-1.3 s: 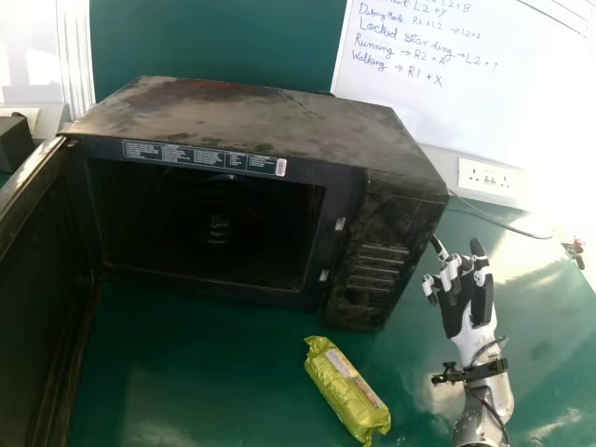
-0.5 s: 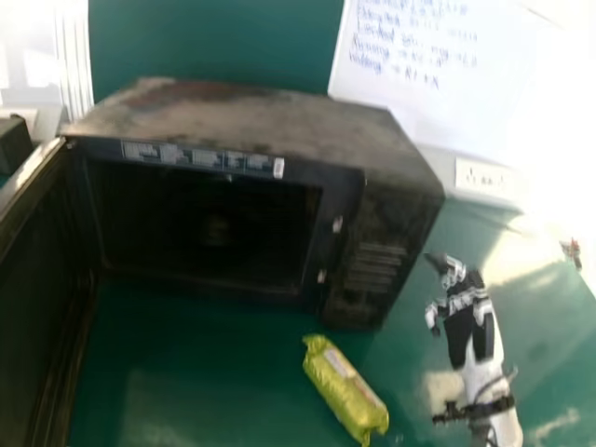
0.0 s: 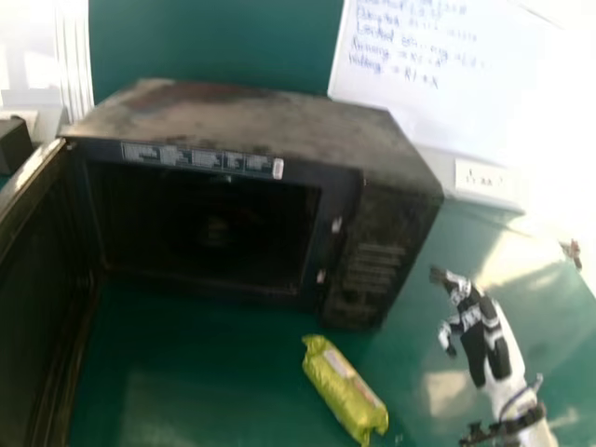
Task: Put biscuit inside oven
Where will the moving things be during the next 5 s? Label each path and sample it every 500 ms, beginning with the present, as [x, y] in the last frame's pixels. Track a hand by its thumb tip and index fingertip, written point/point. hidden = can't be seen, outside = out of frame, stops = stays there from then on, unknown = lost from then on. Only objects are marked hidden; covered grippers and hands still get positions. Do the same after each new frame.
right robot hand: [484, 298]/[431, 269] [462, 320]/[422, 276] [440, 341]/[412, 283] [418, 363]/[402, 290] [380, 392]/[386, 313] [354, 406]/[368, 320] [328, 407]/[353, 323] [319, 401]/[349, 328] [317, 376]/[355, 316] [310, 364]/[351, 313] [303, 379]/[342, 328]

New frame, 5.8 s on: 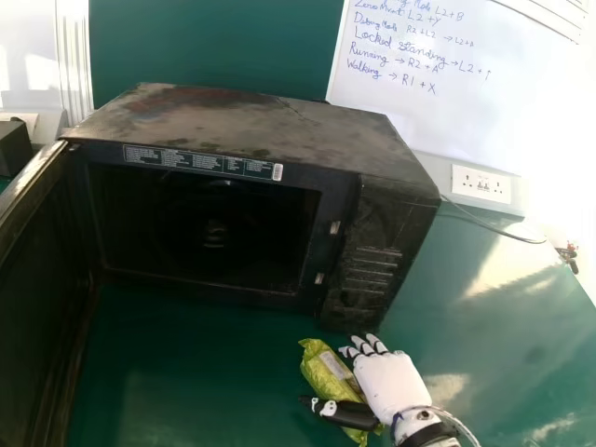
green biscuit packet: [341, 390] [343, 385] [348, 383] [354, 382] [359, 382] [353, 381] [343, 380] [335, 375] [317, 370] [286, 365] [266, 351]
right robot hand: [299, 400]/[336, 354] [307, 393]/[344, 348] [313, 391]/[351, 348] [324, 377]/[360, 353] [332, 368]/[366, 355] [325, 367]/[361, 353] [314, 363]/[352, 351] [309, 354]/[345, 344] [292, 347]/[327, 337] [258, 343]/[297, 331] [236, 330]/[276, 316]

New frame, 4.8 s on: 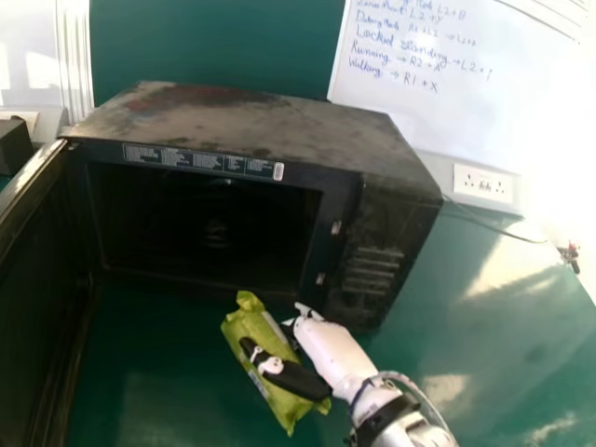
green biscuit packet: [272, 361] [256, 335] [241, 309] [229, 288] [223, 265] [222, 246] [223, 239] [226, 237] [233, 238] [236, 237] [235, 233]
right robot hand: [242, 341]/[282, 327] [227, 314]/[267, 301] [213, 287]/[253, 275] [201, 267]/[241, 254] [195, 246]/[234, 233] [194, 228]/[233, 215] [196, 221]/[234, 210] [199, 220]/[236, 209] [205, 223]/[243, 212] [208, 223]/[245, 212] [208, 219]/[244, 207]

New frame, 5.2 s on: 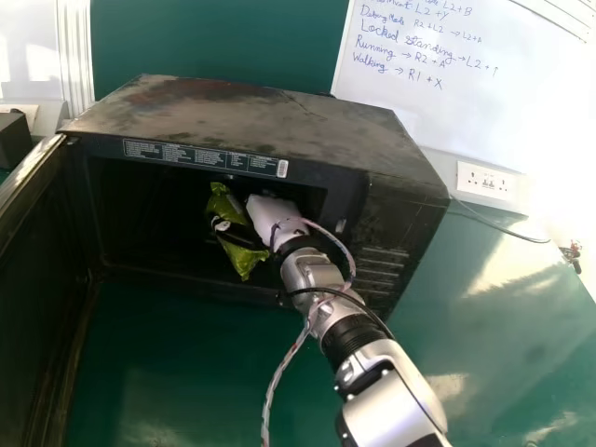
green biscuit packet: [235, 230] [226, 231] [220, 232] [219, 234] [225, 240] [228, 240] [229, 241] [226, 245] [223, 248] stops
right robot hand: [208, 216]/[244, 205] [199, 216]/[235, 205] [193, 217]/[229, 205] [192, 220]/[229, 207] [199, 226]/[234, 214] [202, 227]/[237, 215] [203, 229]/[237, 216] [201, 231]/[231, 217] [194, 233]/[228, 213] [187, 236]/[225, 210] [197, 249]/[230, 213]

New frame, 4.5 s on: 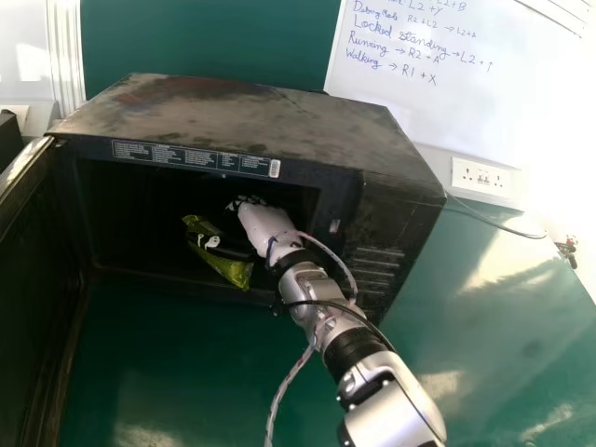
black microwave oven door: [37, 312] [37, 312] [37, 312] [37, 312] [37, 312] [37, 312] [37, 312] [37, 312] [37, 312] [124, 287] [195, 261]
right robot hand: [187, 236]/[225, 210] [197, 249]/[230, 213] [206, 262]/[234, 216] [218, 278]/[242, 220] [237, 310]/[260, 237] [275, 330]/[282, 254] [345, 332]/[315, 260] [422, 323]/[361, 271] [491, 316]/[417, 280] [503, 312]/[433, 280] [514, 308]/[447, 280]

